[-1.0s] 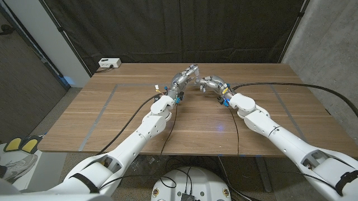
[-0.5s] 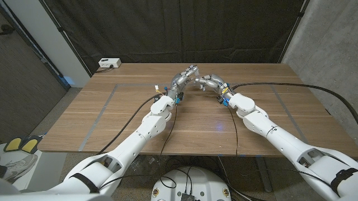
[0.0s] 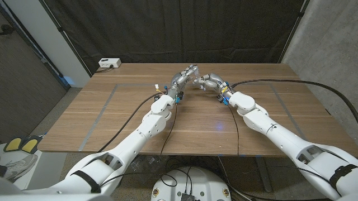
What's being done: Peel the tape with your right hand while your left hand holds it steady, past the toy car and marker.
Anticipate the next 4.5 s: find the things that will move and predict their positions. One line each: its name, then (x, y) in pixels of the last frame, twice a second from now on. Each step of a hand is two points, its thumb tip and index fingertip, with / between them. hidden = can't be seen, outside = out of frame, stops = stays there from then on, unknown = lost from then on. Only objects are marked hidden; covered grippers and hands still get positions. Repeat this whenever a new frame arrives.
right robot hand: (194, 81)/(195, 79) (194, 83)/(194, 83) (194, 84)/(194, 86) (195, 86)/(194, 87) (195, 86)/(194, 88) (196, 86)/(195, 88) (198, 82)/(196, 89) (201, 77)/(197, 91) (203, 82)/(201, 84) (205, 85)/(204, 79)

